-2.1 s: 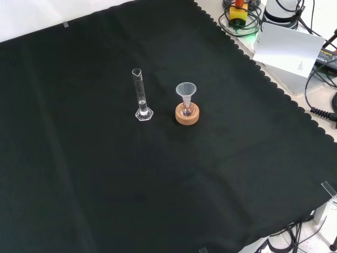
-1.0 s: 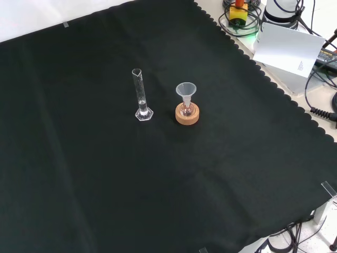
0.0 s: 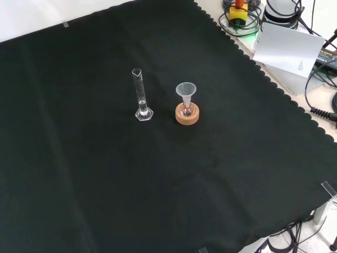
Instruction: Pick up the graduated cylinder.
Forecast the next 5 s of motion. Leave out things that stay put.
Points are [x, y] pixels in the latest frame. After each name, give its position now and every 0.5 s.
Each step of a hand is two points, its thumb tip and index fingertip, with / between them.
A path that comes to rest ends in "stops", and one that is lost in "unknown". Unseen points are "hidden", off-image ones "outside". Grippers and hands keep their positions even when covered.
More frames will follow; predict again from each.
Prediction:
white robot hand: outside [146, 31]/[112, 25] [143, 35]/[108, 27] [143, 43]/[108, 36] [147, 66]/[115, 63] [149, 79]/[116, 77] [148, 84]/[115, 83] [147, 82]/[114, 82] [148, 85]/[115, 87] [149, 85]/[118, 87] [154, 86]/[123, 90]

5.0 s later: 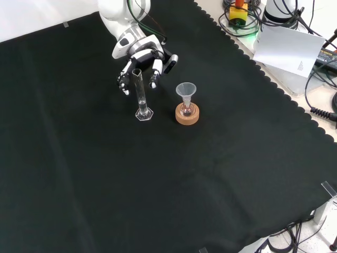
glass graduated cylinder: [141, 96] [141, 96] [141, 96] [141, 96] [141, 96] [141, 96] [141, 96] [141, 96] [141, 95] [141, 90] [141, 83]
white robot hand: [154, 86]/[123, 90] [154, 90]/[125, 93] [154, 91]/[126, 94] [153, 93]/[126, 96] [153, 94]/[127, 97] [153, 95]/[129, 98] [151, 95]/[129, 97] [149, 94]/[132, 96] [148, 94]/[132, 96] [148, 89]/[132, 90] [148, 83]/[132, 83]

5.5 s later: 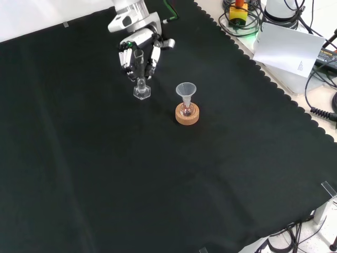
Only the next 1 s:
glass graduated cylinder: [141, 76] [146, 61] [149, 52]
white robot hand: [148, 77]/[132, 75] [154, 62]/[138, 62] [157, 54]/[142, 54]

